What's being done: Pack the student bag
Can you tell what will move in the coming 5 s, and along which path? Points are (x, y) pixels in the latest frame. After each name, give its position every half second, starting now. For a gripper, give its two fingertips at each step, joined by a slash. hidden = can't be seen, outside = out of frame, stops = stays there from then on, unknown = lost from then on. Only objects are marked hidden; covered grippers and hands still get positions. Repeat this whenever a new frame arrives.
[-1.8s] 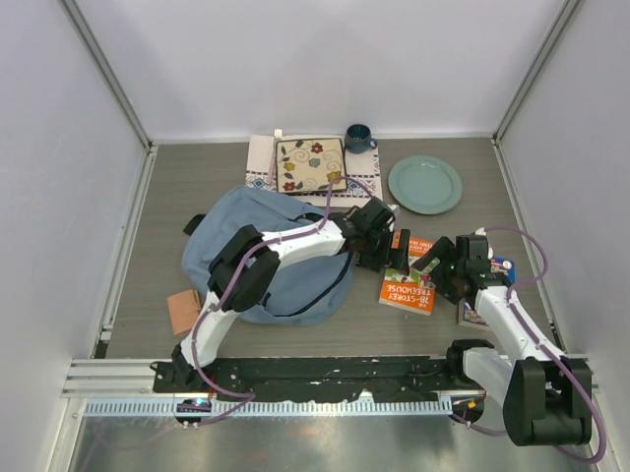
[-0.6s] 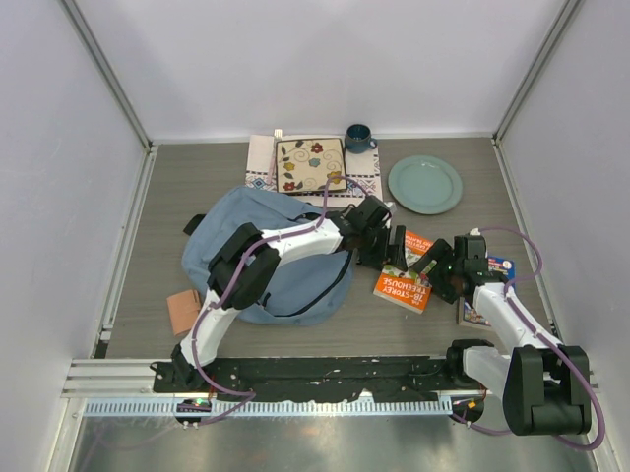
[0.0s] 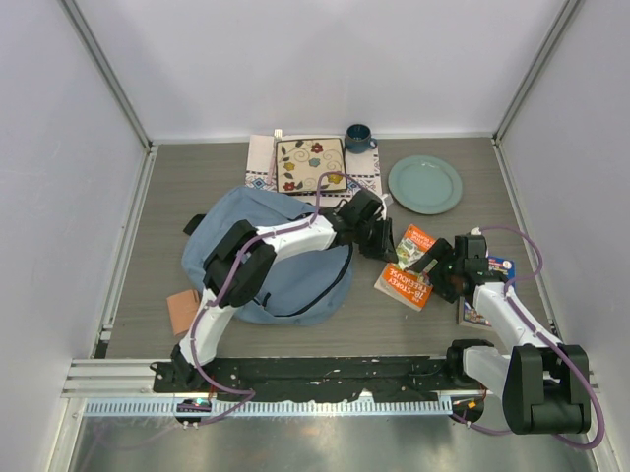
orange paperback book: (409, 267) (409, 267) (409, 269) (410, 269) (410, 268) (409, 263) (408, 248) (407, 232) (405, 222) (399, 219) (394, 212)
robot's left gripper: (395, 262)/(399, 262) (396, 262)/(407, 261) (384, 272)/(399, 271) (389, 272)/(397, 271) (395, 267)/(400, 266) (391, 260)/(396, 259) (390, 244)/(394, 243) (391, 234)/(394, 232) (384, 225)/(386, 223) (373, 227)/(387, 218) (368, 207)/(379, 196)
robot's right gripper: (410, 268)/(431, 288) (410, 268)/(431, 288) (410, 268)/(431, 288) (410, 268)/(431, 288) (410, 268)/(431, 288) (420, 262)/(442, 285) (411, 246)/(428, 267) (407, 238)/(419, 254) (415, 227)/(418, 231) (408, 226)/(410, 230) (407, 217)/(407, 221)

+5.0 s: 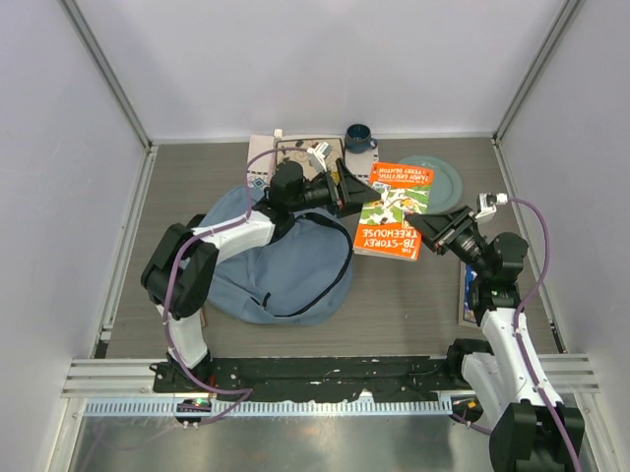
orange paperback book: (394, 211) (392, 205) (388, 207) (368, 202) (348, 196) (335, 192) (333, 190) (336, 188) (335, 193) (372, 206) (416, 224)
robot's left gripper: (369, 206)/(379, 195) (375, 198)/(379, 189) (377, 196)/(378, 193) (345, 198)/(348, 195) (319, 196)/(323, 192) (315, 184)/(318, 180) (316, 183)/(318, 178) (320, 183)/(322, 178) (317, 191)/(319, 187) (312, 230)/(336, 224) (327, 254)/(355, 265)
robot's right gripper: (407, 216)/(407, 220) (406, 211)/(405, 214) (403, 214)/(403, 217) (410, 214)/(421, 228) (380, 231)/(386, 245) (357, 222)/(361, 237) (351, 206)/(348, 222) (347, 201)/(342, 212) (346, 207)/(343, 212) (387, 216)/(389, 222) (421, 235)/(426, 242)

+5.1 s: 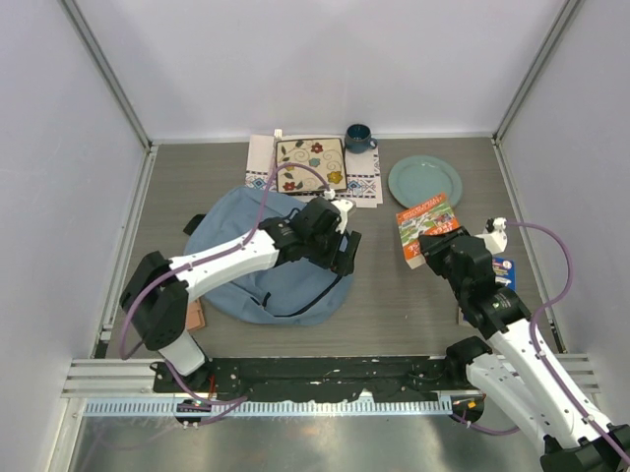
orange paperback book: (429, 229) (427, 231) (425, 233) (405, 229) (385, 224) (359, 229) (331, 246) (300, 254) hidden (266, 250) hidden
robot's left gripper: (327, 258)/(353, 270) (335, 260)/(352, 269) (343, 267)/(343, 267) (324, 251)/(324, 251) (293, 210)/(293, 210) (285, 205)/(285, 205) (289, 205)/(289, 205) stops
robot's right gripper: (421, 238)/(427, 244) (419, 238)/(425, 245) (418, 240)/(424, 246) (408, 242)/(414, 248) (392, 238)/(397, 242) (365, 242)/(370, 245) (336, 253)/(340, 256) (304, 258)/(308, 262) (268, 245)/(273, 249) (263, 252)/(282, 262) (288, 260)/(307, 267)

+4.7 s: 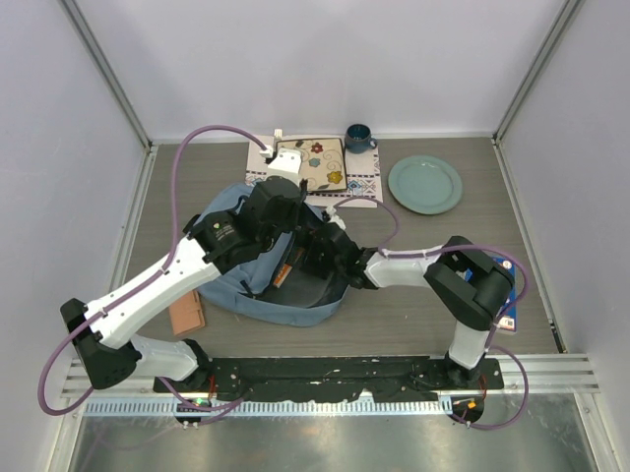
blue paperback book: (487, 291) (487, 291) (487, 291) (487, 291) (487, 291) (487, 291) (487, 291) (477, 287) (450, 274) (435, 267) (431, 265)
robot's left gripper: (292, 206)/(292, 206) (292, 207)/(292, 207) (291, 208)/(291, 208) (306, 216)/(306, 216) (321, 235)/(354, 248) (352, 222)/(385, 235) (366, 229)/(398, 243) (373, 231)/(404, 244) (379, 235)/(409, 241) (391, 256)/(418, 260) (405, 270)/(425, 273)
robot's right gripper: (278, 258)/(300, 267) (288, 262)/(296, 265) (277, 253)/(296, 259) (367, 236)/(394, 252) (460, 233)/(484, 263) (501, 272)/(516, 305) (505, 279)/(521, 311) (494, 271)/(508, 302) (458, 263)/(472, 289) (439, 258)/(455, 282) (438, 257)/(453, 280)

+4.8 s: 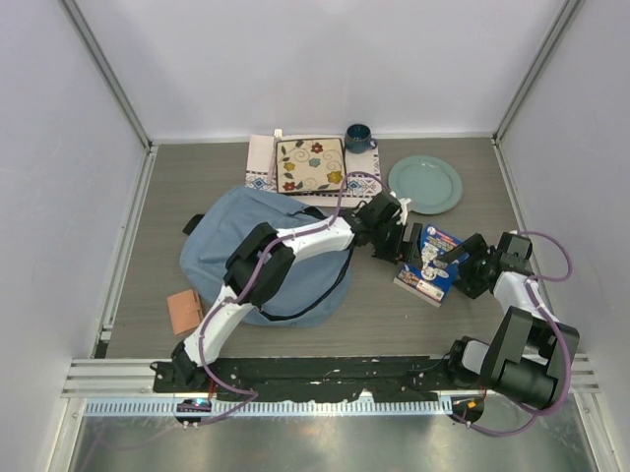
blue paperback book: (431, 265) (432, 264) (432, 263) (432, 262) (432, 261) (429, 259) (415, 236) (410, 224) (415, 219) (415, 217) (404, 218)
robot's left gripper: (400, 264)/(423, 267) (406, 270)/(420, 272) (408, 269)/(416, 270) (410, 268)/(420, 268) (414, 265)/(420, 265) (413, 264)/(413, 264) (393, 231)/(393, 231) (396, 231)/(396, 231) (404, 222)/(404, 222) (400, 222)/(400, 222) (364, 213)/(383, 209)
robot's right gripper: (438, 258)/(453, 281) (438, 255)/(454, 278) (439, 254)/(454, 277) (439, 253)/(454, 276) (438, 253)/(453, 276) (435, 253)/(451, 276) (428, 237)/(441, 258) (427, 221)/(433, 241) (422, 213)/(425, 230) (423, 214)/(423, 218) (419, 213)/(419, 217)

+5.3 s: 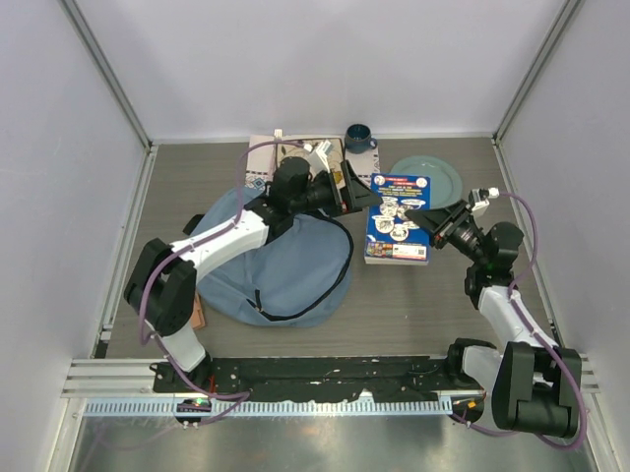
blue paperback book: (398, 218) (399, 207) (397, 210) (377, 210) (347, 207) (317, 204) (318, 201) (326, 198) (360, 200) (434, 208) (438, 215)
robot's left gripper: (363, 207)/(382, 200) (373, 198)/(386, 190) (380, 199)/(388, 191) (375, 201)/(377, 199) (306, 190)/(310, 187) (293, 191)/(297, 187) (299, 186)/(302, 182) (300, 184)/(303, 181) (299, 212)/(324, 204) (321, 237)/(352, 250) (336, 252)/(361, 265)
robot's right gripper: (407, 212)/(406, 217) (408, 201)/(405, 206) (405, 204)/(401, 209) (403, 203)/(397, 218) (398, 212)/(406, 228) (347, 226)/(352, 241) (329, 217)/(329, 235) (330, 211)/(329, 217) (362, 213)/(365, 218) (427, 225)/(433, 231) (431, 231)/(438, 237)

